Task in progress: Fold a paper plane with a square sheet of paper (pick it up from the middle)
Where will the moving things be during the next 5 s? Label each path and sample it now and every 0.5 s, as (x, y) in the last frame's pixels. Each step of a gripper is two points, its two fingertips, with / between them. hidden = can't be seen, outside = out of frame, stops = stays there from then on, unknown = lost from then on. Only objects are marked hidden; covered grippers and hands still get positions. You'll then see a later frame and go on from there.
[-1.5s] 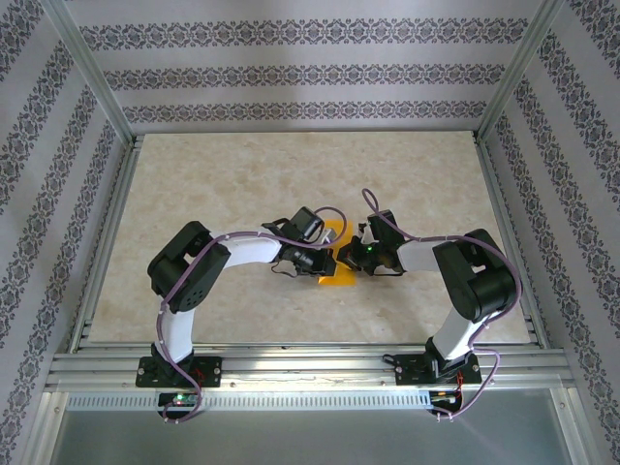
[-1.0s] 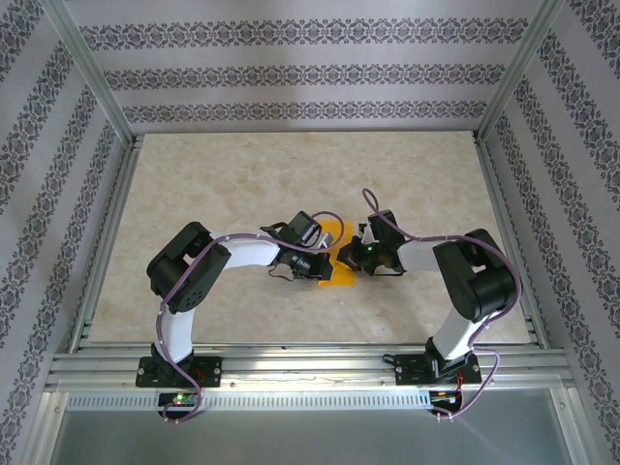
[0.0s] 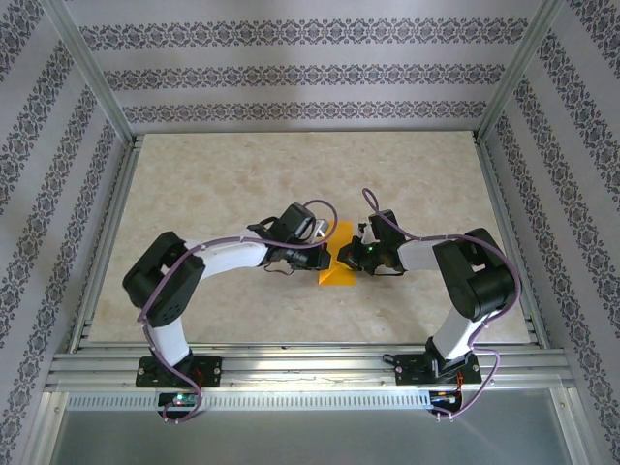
robot's left gripper: (329, 266)/(329, 266) (328, 271)/(328, 271) (327, 272)/(327, 272) (327, 272)/(327, 272) (323, 276)/(323, 276) (323, 277)/(323, 277) (325, 275)/(325, 275) (334, 271)/(334, 271) (331, 275)/(331, 275) (320, 285)/(320, 285) (325, 279)/(325, 279)
robot's right gripper: (337, 260)/(337, 260) (337, 260)/(337, 260) (332, 261)/(332, 261) (353, 252)/(353, 252) (346, 247)/(347, 247) (335, 260)/(335, 260) stops

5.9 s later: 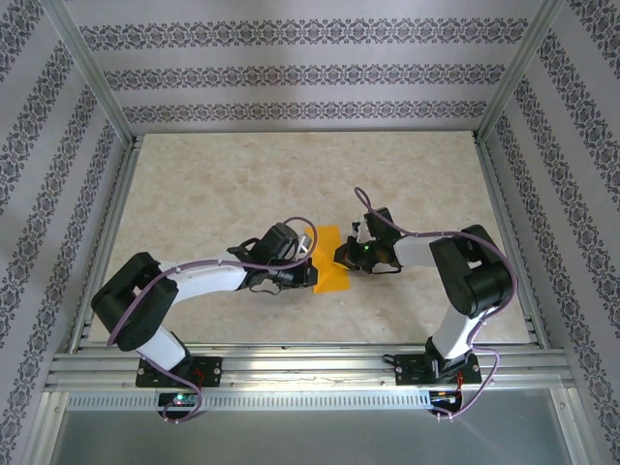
robot's left gripper: (317, 280)/(317, 280) (323, 277)/(323, 277) (322, 278)/(322, 278) (321, 279)/(321, 279) (319, 279)/(319, 279) (317, 254)/(317, 254) (311, 265)/(311, 265) stops
robot's right gripper: (334, 261)/(334, 261) (334, 261)/(334, 261) (328, 267)/(328, 267) (328, 270)/(328, 270) (345, 247)/(345, 247) (350, 267)/(350, 267) (339, 284)/(342, 286) (337, 281)/(343, 285) (328, 265)/(336, 271) (325, 257)/(335, 264) (331, 251)/(342, 259)

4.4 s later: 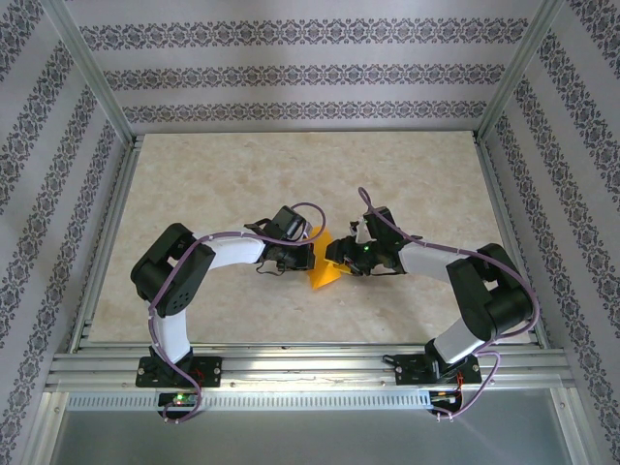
orange folded paper: (321, 256) (324, 261) (324, 261) (323, 260) (323, 260) (323, 260) (330, 249) (363, 234) (339, 248) (317, 258) (317, 258)
robot's left gripper: (312, 266)/(312, 266) (312, 266)/(312, 266) (312, 266)/(312, 266) (313, 267)/(313, 267) (313, 267)/(313, 267) (313, 267)/(313, 267) (302, 245)/(309, 244) (263, 227)/(275, 226) (220, 227)/(232, 224) (217, 236)/(231, 231) (271, 255)/(279, 252)
robot's right gripper: (324, 258)/(334, 265) (330, 251)/(340, 259) (337, 275)/(348, 283) (329, 268)/(341, 276) (323, 249)/(334, 257) (326, 254)/(332, 258) (332, 247)/(332, 247) (367, 217)/(367, 217) (338, 239)/(338, 239) (294, 260)/(305, 255) (337, 254)/(337, 254)

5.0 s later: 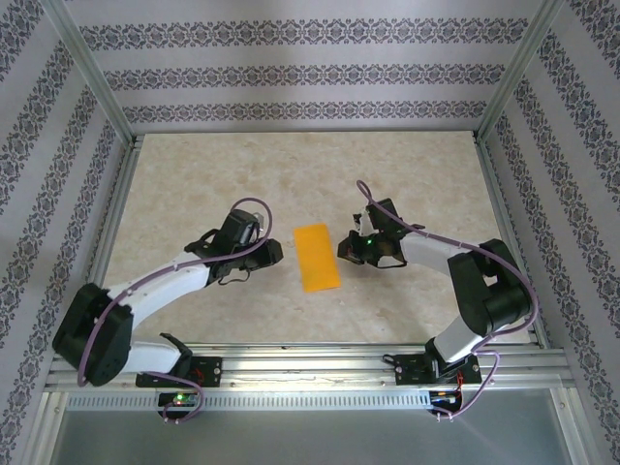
robot's left gripper: (271, 255)/(280, 253) (293, 254)/(299, 251) (295, 263)/(303, 259) (299, 265)/(305, 262) (303, 263)/(304, 262) (303, 254)/(303, 254) stops
robot's right gripper: (337, 255)/(337, 255) (330, 259)/(330, 259) (332, 264)/(332, 264) (332, 264)/(332, 264) (332, 263)/(332, 264) (329, 255)/(336, 256) (301, 297)/(310, 280) (303, 287)/(312, 273) (304, 287)/(310, 279) (305, 280)/(308, 275) (306, 277)/(306, 277)

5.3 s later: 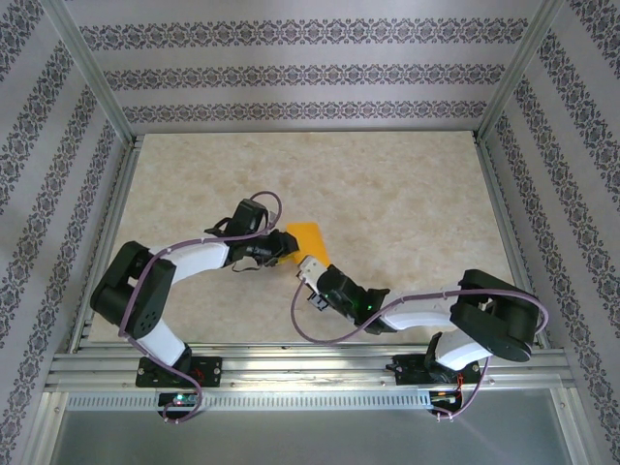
orange folded paper: (309, 253) (305, 257) (301, 262) stops
robot's left gripper: (291, 255)/(298, 250) (282, 221)/(288, 218) (301, 232)/(304, 230) (302, 245)/(304, 245) stops
robot's right gripper: (309, 275)/(309, 275) (296, 280)/(296, 280) (295, 285)/(295, 285) (299, 281)/(299, 281) (308, 271)/(308, 271) stops

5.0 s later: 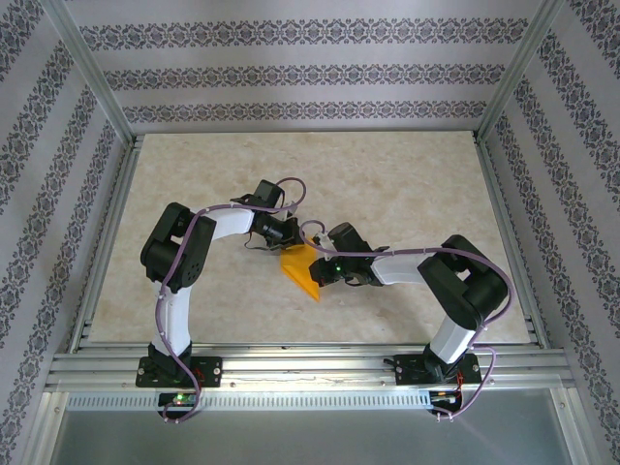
robot's left gripper: (302, 245)/(304, 245) (296, 239)/(303, 237) (285, 245)/(286, 244) (303, 273)/(303, 273) (301, 277)/(301, 277) stops
robot's right gripper: (311, 272)/(311, 272) (311, 272)/(311, 272) (311, 272)/(311, 272) (311, 272)/(311, 272) (312, 272)/(312, 272) (312, 272)/(312, 272) (313, 264)/(316, 264) (302, 286)/(302, 286) (304, 289)/(304, 289) (305, 292)/(305, 292) (309, 297)/(309, 297)

